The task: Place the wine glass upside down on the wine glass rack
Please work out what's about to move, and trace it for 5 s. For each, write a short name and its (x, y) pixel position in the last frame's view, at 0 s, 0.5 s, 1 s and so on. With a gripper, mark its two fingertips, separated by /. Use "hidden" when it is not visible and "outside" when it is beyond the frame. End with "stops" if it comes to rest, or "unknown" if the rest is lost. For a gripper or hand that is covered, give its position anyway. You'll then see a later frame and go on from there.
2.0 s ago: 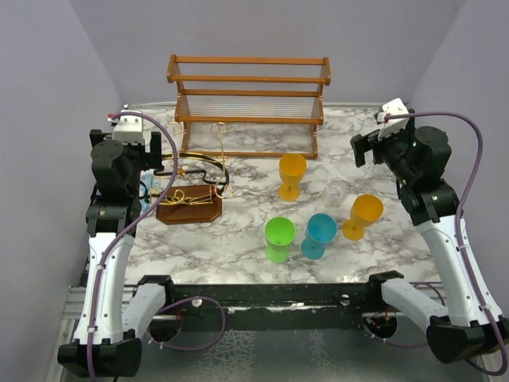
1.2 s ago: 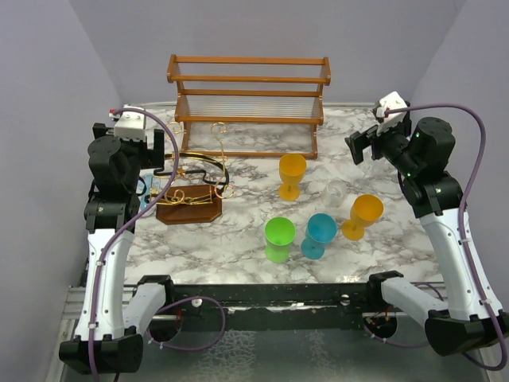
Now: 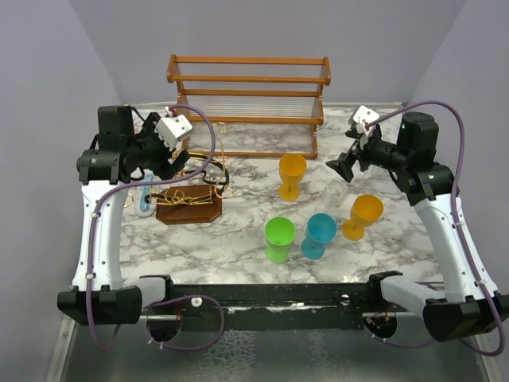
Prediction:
gold wire glass rack with wooden base: (187, 176) (187, 176) (202, 171) (212, 168) stops
orange wine glass: (291, 176) (291, 176) (291, 176) (291, 176) (291, 176) (291, 176) (291, 176) (298, 166) (323, 133) (309, 97) (295, 101)
robot's left gripper: (166, 141)/(184, 165) (176, 151)/(184, 166) (205, 149)/(207, 158) (219, 144)/(220, 153) (224, 142)/(227, 153) (220, 124)/(229, 151) (203, 111)/(222, 139) (191, 106)/(216, 131) (190, 99)/(220, 119) (238, 99)/(255, 107) (254, 103)/(260, 106)
robot's right gripper: (327, 162)/(345, 133) (326, 164)/(344, 135) (326, 168)/(343, 140) (323, 165)/(341, 138) (312, 158)/(329, 136) (290, 155)/(304, 139) (293, 159)/(299, 153) (295, 152)/(296, 151) (334, 120)/(335, 118) (329, 79)/(330, 77) (313, 84)/(314, 83)

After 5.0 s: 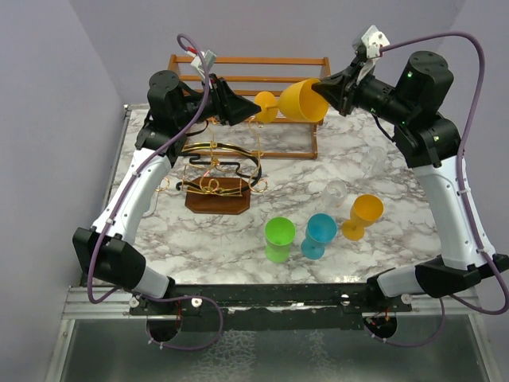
orange wine glass: (294, 102) (274, 98) (251, 93) (228, 88) (208, 87) (193, 90) (180, 94) (190, 118) (191, 134) (182, 141) (175, 146)
robot's left gripper: (254, 103)/(260, 106) (258, 107)/(259, 108) (241, 104)/(242, 104) (185, 73)/(186, 74) (130, 69)/(131, 69) (138, 72)/(139, 73) (154, 78)/(155, 79) (171, 93)/(172, 93) (177, 108)/(178, 109) (174, 114)/(174, 115) (165, 119)/(165, 120)
robot's right gripper: (312, 85)/(313, 83) (309, 87)/(310, 86) (304, 107)/(324, 81) (309, 126)/(332, 95) (304, 157)/(321, 128) (302, 160)/(319, 130) stops

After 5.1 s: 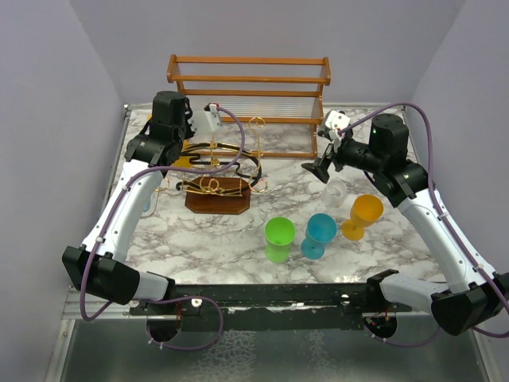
robot's left gripper: (163, 119)/(164, 120) (163, 118)/(163, 118) (164, 113)/(164, 114) (168, 111)/(168, 112) (174, 115)/(174, 116) (177, 117)/(178, 120) (178, 122)/(181, 127) (179, 119)/(186, 128) (161, 110)/(180, 119) (160, 112)/(189, 121) (161, 110)/(190, 117)

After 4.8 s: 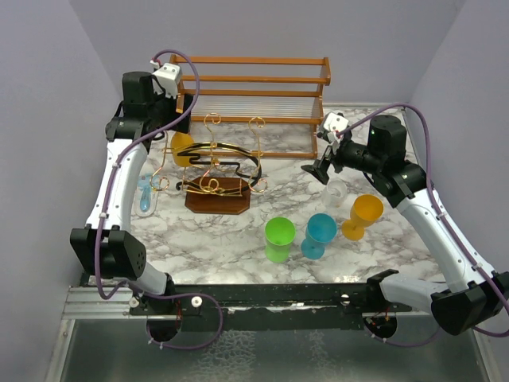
robot's left gripper: (160, 111)/(189, 118) (162, 111)/(190, 117) (163, 112)/(190, 118) (165, 113)/(188, 117) (164, 108)/(187, 113) (162, 108)/(186, 116) (164, 112)/(187, 121) (162, 112)/(188, 123) (152, 106)/(184, 120) (153, 111)/(184, 125) (156, 115)/(185, 129)
robot's right gripper: (301, 166)/(316, 135) (301, 167)/(316, 136) (301, 167)/(316, 136) (301, 167)/(316, 136) (301, 167)/(316, 136) (301, 167)/(316, 136) (301, 167)/(315, 136) (301, 167)/(315, 136) (314, 161)/(334, 135) (347, 175)/(371, 156) (370, 201)/(389, 190)

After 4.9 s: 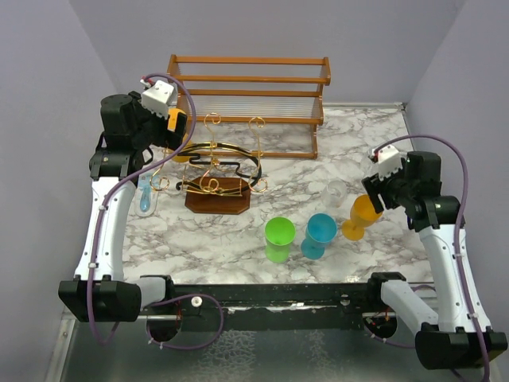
orange wine glass: (363, 216) (363, 215) (386, 189) (392, 138) (348, 109) (302, 108) (288, 110) (289, 108) (288, 110) (273, 108) (238, 93)
robot's left gripper: (156, 115)/(185, 129) (156, 116)/(186, 130) (155, 115)/(185, 129) (154, 104)/(185, 118) (179, 100)/(205, 113) (230, 106)/(247, 115) (252, 114)/(256, 116) (252, 114)/(256, 116) (253, 115)/(254, 115) (242, 111)/(242, 111) (198, 89)/(198, 89)
robot's right gripper: (371, 197)/(391, 186) (372, 206)/(377, 203) (397, 184)/(399, 183) (424, 123)/(426, 122) (361, 95)/(362, 94) (316, 94)/(316, 93) (306, 97)/(307, 96) (309, 93)/(310, 92) (306, 96)/(307, 95) (303, 110)/(317, 92) (313, 114)/(336, 89)

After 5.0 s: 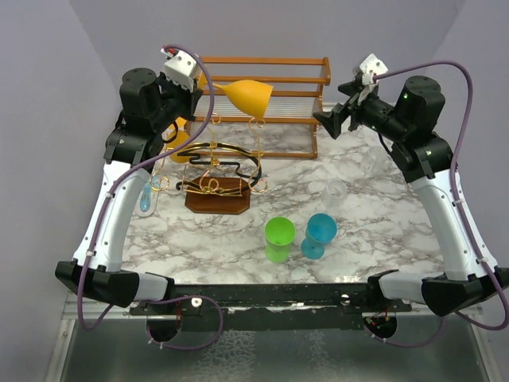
orange wine glass: (239, 94) (219, 81) (229, 86) (231, 100) (233, 114) (234, 126) (231, 134) (227, 137) (223, 138) (218, 137) (220, 132)
robot's left gripper: (200, 89)/(200, 90) (179, 74)/(180, 75) (199, 71)/(200, 72) (210, 77)/(210, 77) (220, 93)/(220, 94) (222, 108)/(223, 109) (219, 115)/(219, 116) (215, 119)/(216, 120) (210, 124)/(210, 124) (203, 122)/(204, 122) (205, 116)/(205, 116)
robot's right gripper: (313, 113)/(336, 88) (310, 147)/(330, 124) (323, 146)/(347, 121) (323, 149)/(346, 124) stops

